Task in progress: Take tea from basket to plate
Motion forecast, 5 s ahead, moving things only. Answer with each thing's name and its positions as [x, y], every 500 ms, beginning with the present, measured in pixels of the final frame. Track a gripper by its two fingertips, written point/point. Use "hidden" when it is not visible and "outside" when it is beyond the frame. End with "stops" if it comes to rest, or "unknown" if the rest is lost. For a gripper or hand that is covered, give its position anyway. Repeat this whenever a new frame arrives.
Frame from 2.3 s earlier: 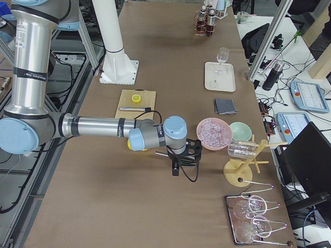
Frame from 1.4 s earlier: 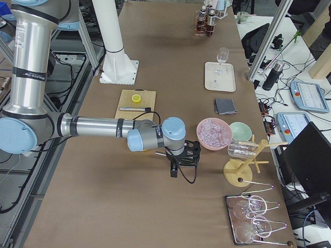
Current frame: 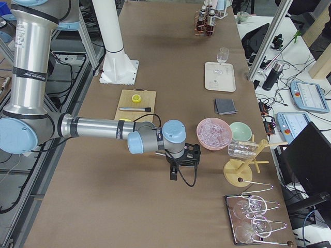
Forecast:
robot's left gripper: outside/[186, 2] outside/[185, 2] outside/[185, 2] outside/[186, 1] outside/[184, 1] outside/[184, 1] outside/[184, 1] outside outside outside outside
robot's right gripper: [176, 160]/[175, 177] [178, 158]/[176, 175] [178, 157]/[177, 174] [184, 142]/[184, 158] [196, 117]/[200, 132] [198, 95]/[206, 107] [190, 77]/[201, 86] [180, 60]/[192, 66] [176, 55]/[189, 61] [173, 55]/[186, 60] [172, 55]/[184, 60]

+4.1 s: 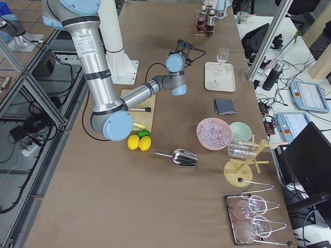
copper wire basket: [205, 23] [205, 23] [205, 23] [205, 23] [205, 23] [205, 22] [205, 20] [199, 23] [191, 30] [185, 41] [180, 50]
tea bottle with white cap: [210, 23] [210, 23] [210, 23] [210, 23] [210, 23] [210, 23] [211, 21] [206, 25] [199, 33] [193, 43] [188, 52]
tea bottle with white cap: [201, 20] [201, 20] [201, 20] [201, 20] [201, 19] [201, 19] [201, 17] [194, 19] [186, 26] [180, 36] [175, 45]
tea bottle with white cap: [208, 18] [208, 18] [208, 18] [208, 18] [209, 17] [209, 17] [210, 14] [204, 15] [196, 21] [189, 30] [185, 39]
robot's left gripper: outside outside outside outside [206, 2]/outside [210, 2]/[212, 1] outside [205, 0]/outside [197, 6]/[200, 5] [190, 16]/[193, 15] [184, 26]/[186, 25]
robot's right gripper: [176, 55]/[189, 61] [173, 55]/[186, 59] [172, 55]/[184, 60] [173, 54]/[185, 59] [173, 55]/[185, 60] [173, 56]/[185, 61] [173, 55]/[186, 60] [173, 56]/[187, 58] [173, 58]/[187, 59] [172, 61]/[186, 62] [172, 62]/[185, 64]

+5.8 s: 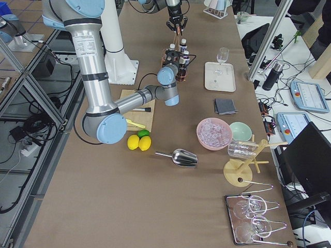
tea bottle with white cap: [183, 66] [181, 69] [180, 71] stops
tea bottle with white cap: [170, 59] [168, 62] [167, 64] stops
robot's left gripper: [177, 39]/[180, 39] [175, 42]/[178, 42] [175, 44]/[178, 43] stops
robot's right gripper: [171, 63]/[184, 65] [170, 64]/[184, 65] [170, 63]/[184, 65] [170, 63]/[184, 65] [171, 63]/[184, 65] [171, 63]/[183, 65] [171, 64]/[183, 66] [174, 59]/[186, 62] [176, 58]/[188, 60] [178, 59]/[188, 61] [181, 58]/[186, 59]

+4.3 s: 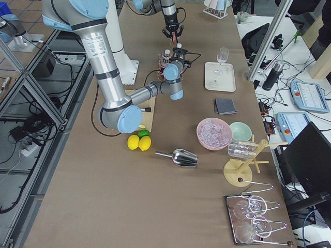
copper wire basket: [171, 70] [171, 70] [171, 70] [171, 70] [171, 70] [174, 66] [179, 58] [185, 50] [191, 42] [198, 34] [203, 29]
tea bottle with white cap: [178, 72] [178, 72] [179, 71] [185, 62] [190, 54] [199, 51] [211, 57] [223, 64] [227, 69] [221, 74] [219, 74]
tea bottle with white cap: [165, 65] [165, 65] [165, 65] [165, 65] [165, 65] [168, 61] [174, 53] [180, 45] [187, 37] [194, 29] [199, 25]
tea bottle with white cap: [177, 59] [177, 59] [177, 59] hidden hidden hidden hidden hidden [199, 34] [205, 27] [209, 23]
robot's left gripper: [174, 45]/[177, 44] [174, 45]/[177, 44] [174, 45]/[177, 44] [174, 45]/[177, 44] [173, 45]/[176, 44] [176, 42]/[179, 41] [187, 30]/[190, 29] [193, 20]/[196, 19] [196, 15]/[198, 15] [202, 7]/[205, 7] [207, 5]/[210, 4]
robot's right gripper: [177, 59]/[188, 61] [179, 58]/[187, 60] [180, 58]/[185, 59] [179, 52]/[184, 53] [188, 36]/[192, 38] [210, 33]/[215, 35] [234, 41]/[239, 43] [237, 48]/[241, 50] [229, 56]/[233, 59] [224, 60]/[227, 62] [223, 59]/[227, 62]

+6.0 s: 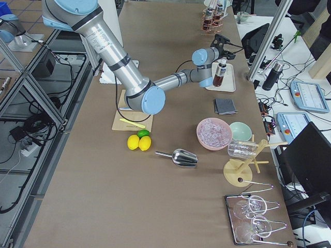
robot's right gripper: [223, 49]/[234, 55] [223, 61]/[234, 69] [207, 77]/[217, 87] [193, 102]/[200, 115] [177, 140]/[182, 156] [168, 170]/[168, 189] [170, 174]/[167, 191] [177, 159]/[173, 175] stops

